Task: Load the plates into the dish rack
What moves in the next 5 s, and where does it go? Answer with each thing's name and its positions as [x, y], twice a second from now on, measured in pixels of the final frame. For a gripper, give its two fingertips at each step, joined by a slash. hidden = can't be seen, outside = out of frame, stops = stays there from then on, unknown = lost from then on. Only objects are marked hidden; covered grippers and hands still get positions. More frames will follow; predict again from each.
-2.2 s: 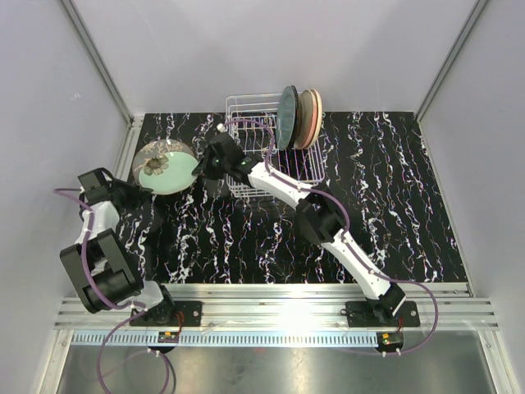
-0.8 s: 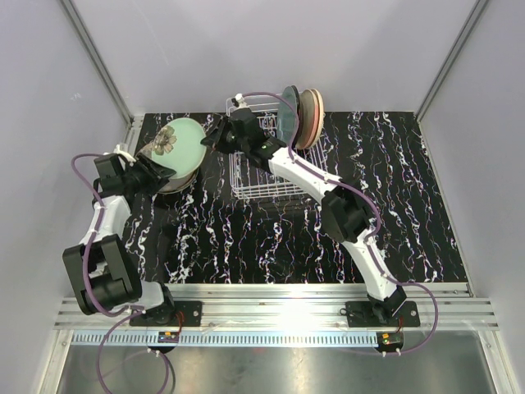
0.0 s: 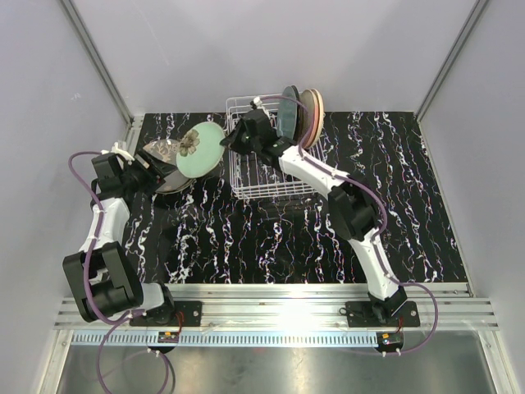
mint green flower plate: [200, 149] [240, 122] [270, 129] [276, 139] [282, 141] [286, 138] [283, 136] [280, 133] [279, 127] [280, 123] [280, 122]
robot's right gripper: [223, 144]/[223, 144] [260, 118]/[261, 118] [293, 119]/[294, 119] [294, 130]/[295, 130] [298, 125]/[298, 125] [297, 117]/[297, 117] [292, 118]/[292, 118] [289, 116]/[289, 116] [289, 110]/[289, 110] [282, 107]/[288, 106] [278, 105]/[287, 103]

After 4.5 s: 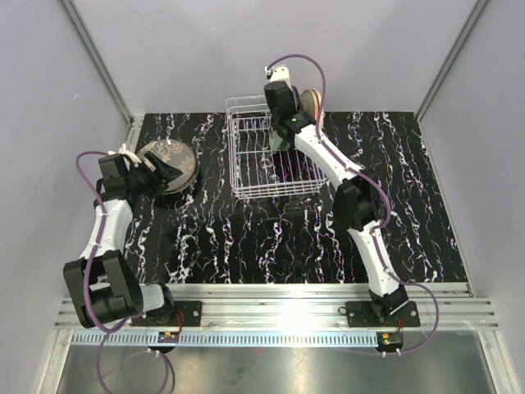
robot's left gripper: [168, 184]/[181, 172] [169, 185]/[181, 172] [161, 187]/[176, 174] [141, 194]/[156, 179] [133, 200]/[147, 184] [129, 193]/[142, 177] [137, 186]/[149, 171] [139, 188]/[150, 175] [142, 186]/[147, 182] [140, 189]/[143, 185] [136, 186]/[138, 184]
robot's right gripper: [282, 107]/[287, 106] [278, 104]/[287, 102] [255, 108]/[266, 105] [208, 145]/[215, 143] [201, 151]/[208, 149] [199, 165]/[205, 162] [201, 164]/[206, 160] [205, 160]/[210, 157] [207, 162]/[211, 160] stops

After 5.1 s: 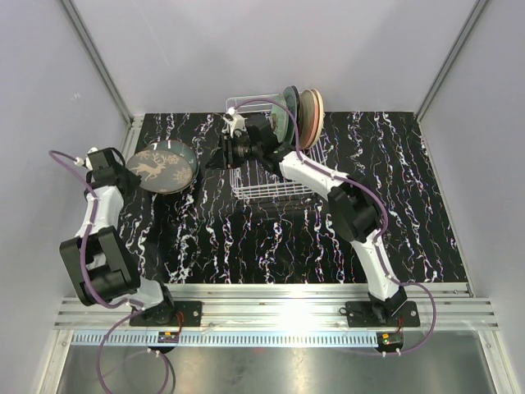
gray reindeer plate: [159, 172] [158, 167] [159, 168] [161, 169] [165, 164] [171, 162] [173, 159] [181, 159] [203, 149] [235, 129] [267, 116]
robot's left gripper: [135, 184]/[137, 182] [135, 176]/[135, 176] [135, 177]/[135, 177] [135, 175]/[135, 175] [138, 175]/[138, 175] [143, 171]/[143, 171] [147, 173]/[147, 173] [155, 173]/[155, 173] [164, 179]/[168, 171] [155, 172]/[169, 154] [155, 169]/[178, 156]
robot's right gripper: [207, 168]/[211, 166] [203, 168]/[208, 168] [205, 168]/[212, 169] [202, 162]/[210, 165] [202, 164]/[210, 168] [201, 164]/[211, 169] [199, 161]/[205, 167] [204, 164]/[204, 164] [218, 165]/[219, 165] [252, 146]/[252, 146] [284, 120]/[285, 120]

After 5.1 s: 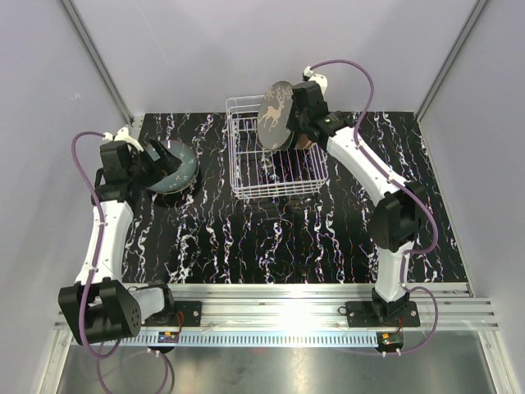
robot's left gripper: [157, 174]/[179, 161] [158, 177]/[180, 164] [159, 177]/[181, 164] [159, 177]/[182, 164] [160, 177]/[182, 164] [160, 177]/[182, 164] [156, 177]/[179, 165] [140, 188]/[162, 172] [140, 193]/[158, 174] [140, 189]/[156, 172] [145, 195]/[160, 179]
robot's right gripper: [291, 121]/[291, 121] [281, 117]/[282, 117] [282, 114]/[283, 113] [280, 122]/[281, 122] [277, 125]/[279, 125] [269, 123]/[276, 123] [269, 114]/[281, 114] [273, 138]/[287, 137] [290, 167]/[303, 168] [299, 166]/[312, 168] [300, 168]/[312, 169]

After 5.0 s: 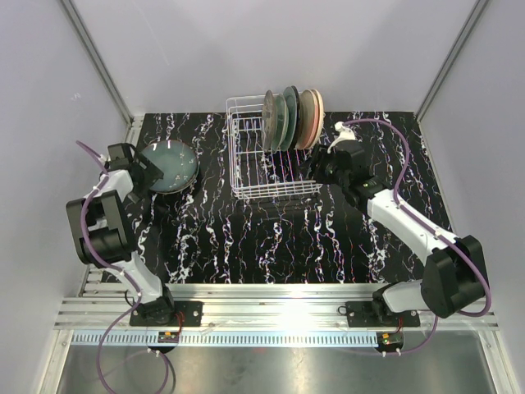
dark teal speckled plate: [168, 166] [168, 166] [165, 175] [160, 177] [160, 177] [161, 178] [162, 181] [163, 181] [163, 181] [163, 180] [164, 175]
robot's left gripper: [145, 195]/[160, 178] [150, 194]/[158, 184] [147, 199]/[152, 193] [136, 189]/[136, 189] [135, 187]/[135, 187] [140, 197]/[140, 197] [142, 201]/[142, 200] [143, 203]/[145, 199] [142, 210]/[150, 192] [151, 202]/[154, 190] [152, 193]/[152, 190]
robot's right gripper: [300, 168]/[312, 169] [301, 171]/[314, 172] [303, 170]/[316, 172] [304, 170]/[316, 172] [302, 173]/[314, 175] [277, 180]/[288, 181] [275, 179]/[286, 180] [273, 182]/[284, 183] [270, 182]/[281, 184] stops

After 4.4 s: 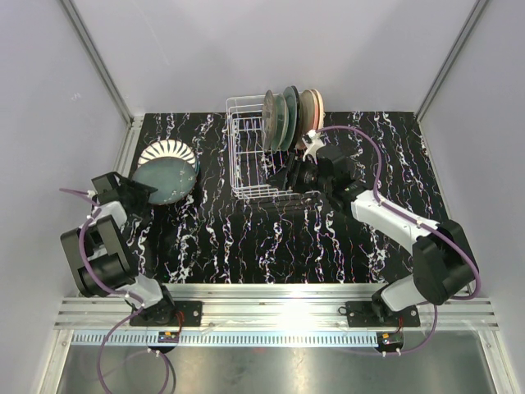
dark teal speckled plate: [163, 181] [164, 175] [165, 170] [187, 156] [226, 148] [243, 159] [247, 164] [252, 139] [251, 126] [247, 119] [250, 116]
robot's left gripper: [150, 204]/[155, 189] [152, 193]/[152, 190] [149, 190]/[150, 188] [168, 163]/[169, 162] [209, 155]/[209, 155] [223, 162]/[223, 162] [222, 168]/[226, 164] [195, 165]/[214, 157] [184, 172]/[206, 162] stops
robot's right gripper: [268, 181]/[278, 182] [267, 182]/[278, 183] [267, 179]/[277, 180] [261, 170]/[272, 171] [255, 168]/[267, 170] [258, 164]/[262, 165] [260, 165]/[262, 165] [268, 141]/[269, 142] [277, 118]/[277, 118] [256, 118]/[257, 117] [264, 109]/[265, 109]

